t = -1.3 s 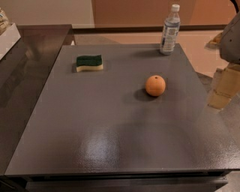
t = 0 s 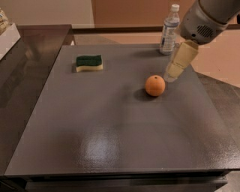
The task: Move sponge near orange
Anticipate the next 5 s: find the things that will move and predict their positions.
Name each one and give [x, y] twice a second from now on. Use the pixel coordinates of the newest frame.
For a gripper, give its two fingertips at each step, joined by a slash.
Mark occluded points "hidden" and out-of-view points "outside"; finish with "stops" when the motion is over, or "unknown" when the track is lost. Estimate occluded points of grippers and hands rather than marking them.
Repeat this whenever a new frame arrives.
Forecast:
green and yellow sponge: [90, 63] [90, 63] [90, 63] [90, 63] [90, 63] [90, 63] [90, 63] [90, 63] [90, 62] [93, 59] [103, 56]
robot gripper with beige fingers: [169, 80]/[168, 70] [151, 72]/[151, 62] [139, 66]/[139, 57] [121, 64]/[123, 55] [109, 65]/[111, 55] [100, 68]/[102, 58] [91, 71]/[94, 60] [91, 73]/[93, 61] [93, 70]/[95, 61] [98, 65]/[98, 59] [108, 62]/[108, 56]

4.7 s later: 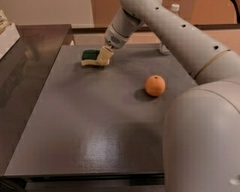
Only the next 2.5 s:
green and yellow sponge: [95, 58] [107, 58] [119, 62] [124, 67] [126, 70] [127, 72]
robot gripper with beige fingers: [100, 63]/[101, 57] [112, 64]/[112, 57] [124, 68]/[124, 61] [130, 72]/[130, 65] [132, 75]/[132, 68] [133, 78]/[133, 71]

